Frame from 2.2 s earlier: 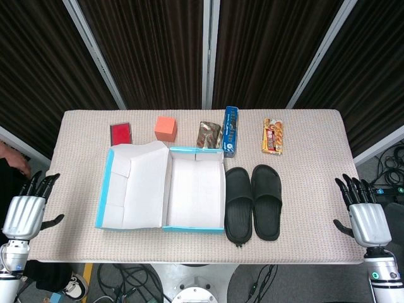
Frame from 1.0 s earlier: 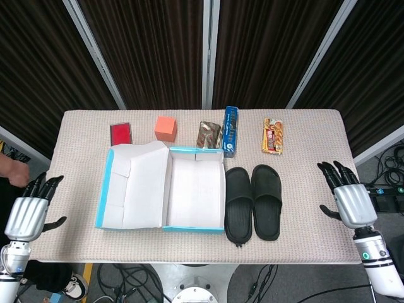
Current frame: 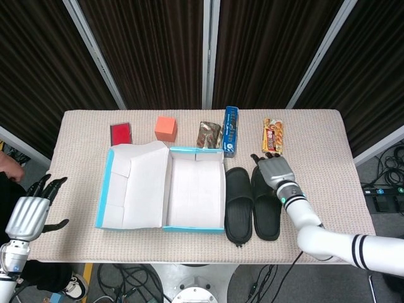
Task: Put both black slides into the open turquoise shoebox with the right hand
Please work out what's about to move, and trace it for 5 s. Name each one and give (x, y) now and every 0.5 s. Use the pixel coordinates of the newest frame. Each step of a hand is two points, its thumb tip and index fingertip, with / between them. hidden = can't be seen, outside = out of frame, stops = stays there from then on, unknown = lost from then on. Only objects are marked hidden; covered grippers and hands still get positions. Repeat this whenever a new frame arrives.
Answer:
black slide sandal: (239, 206) (239, 206) (239, 206) (239, 206) (239, 206) (242, 203) (249, 191) (243, 183) (221, 181) (196, 180) (179, 182)
left robot hand: (68, 220)/(67, 178) (68, 220)/(66, 178) (61, 219)/(58, 176) (60, 219)/(56, 176) (59, 219)/(53, 176) (60, 220)/(55, 178) (63, 221)/(60, 179) (64, 220)/(60, 178) (61, 220)/(57, 177) (58, 219)/(53, 176) (57, 217)/(52, 175)
right robot hand: (273, 193)/(252, 155) (256, 196)/(238, 166) (248, 196)/(232, 166) (246, 196)/(233, 167) (246, 195)/(236, 170) (249, 193)/(238, 167) (263, 184)/(250, 154) (259, 179)/(249, 143) (236, 179)/(228, 142) (210, 179)/(203, 145) (193, 178)/(185, 147)
human hand: (23, 175)/(18, 181) (17, 173)/(12, 182) (18, 170)/(10, 180) (19, 171)/(14, 179) (16, 175)/(25, 177) (18, 177)/(25, 178) (21, 182)/(27, 184) (22, 182)/(27, 184) (22, 178)/(23, 182) (21, 174)/(18, 179) (11, 174)/(16, 175)

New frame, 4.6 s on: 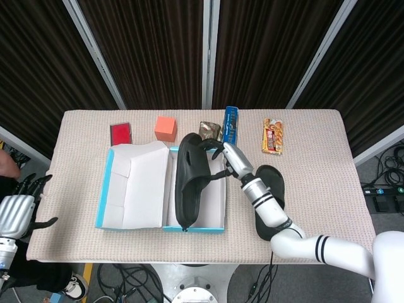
black slide sandal: (192, 180) (176, 183) (171, 184) (167, 184) (170, 184) (179, 185) (183, 188) stops
right robot hand: (206, 178)/(199, 145) (189, 178)/(181, 148) (184, 179)/(175, 149) (181, 181)/(171, 151) (183, 181)/(174, 153) (191, 182)/(180, 155) (196, 183)/(184, 157) (197, 184)/(185, 154) (199, 184)/(182, 146) (214, 179)/(196, 138) (252, 176)/(235, 136)
human hand: (20, 172)/(16, 177) (9, 174)/(16, 175) (16, 175)/(16, 180) (21, 176)/(16, 184) (20, 176)/(16, 184) (19, 174)/(14, 184) (17, 171)/(10, 181) (19, 173)/(10, 184) (20, 174)/(14, 183) (20, 176)/(17, 183) (20, 178)/(18, 185)

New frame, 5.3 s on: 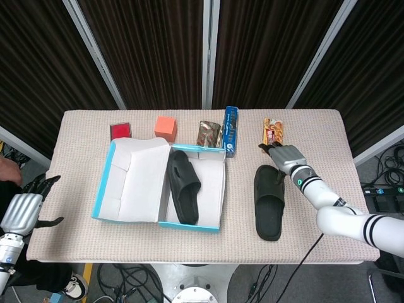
black slide sandal: (269, 203) (269, 203) (269, 203) (269, 203) (269, 202) (270, 201) (266, 192) (252, 177) (228, 170) (213, 175) (209, 181)
right robot hand: (276, 184)/(259, 146) (275, 193)/(255, 160) (273, 196)/(254, 166) (273, 196)/(256, 169) (273, 195)/(259, 168) (273, 194)/(260, 169) (271, 186)/(257, 161) (262, 178)/(252, 146) (241, 173)/(235, 136) (227, 177)/(224, 141) (222, 181)/(219, 149)

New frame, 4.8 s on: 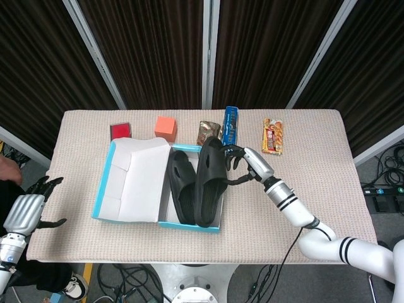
black slide sandal: (211, 181) (205, 181) (204, 183) (205, 185) (207, 185) (208, 188) stops
right robot hand: (224, 182)/(222, 149) (218, 181)/(214, 150) (216, 182)/(212, 152) (217, 184)/(212, 154) (219, 185)/(213, 155) (219, 187)/(213, 157) (218, 188)/(206, 153) (214, 188)/(202, 150) (201, 198)/(187, 161) (203, 198)/(190, 163) (205, 194)/(191, 156)

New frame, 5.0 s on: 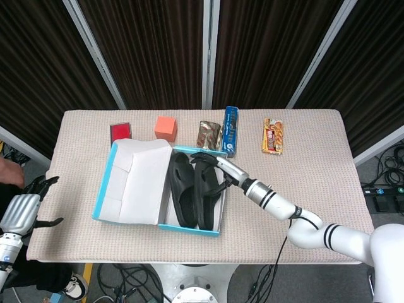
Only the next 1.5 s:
left robot hand: (62, 219)/(59, 177) (64, 217)/(61, 176) (66, 216)/(64, 174) (71, 217)/(73, 176)
right robot hand: (205, 194)/(191, 156) (235, 189)/(222, 150) (296, 198)/(285, 160) (323, 217)/(318, 177)
human hand: (23, 181)/(21, 187) (21, 180)/(17, 188) (18, 195)/(11, 203) (15, 221)/(10, 231)

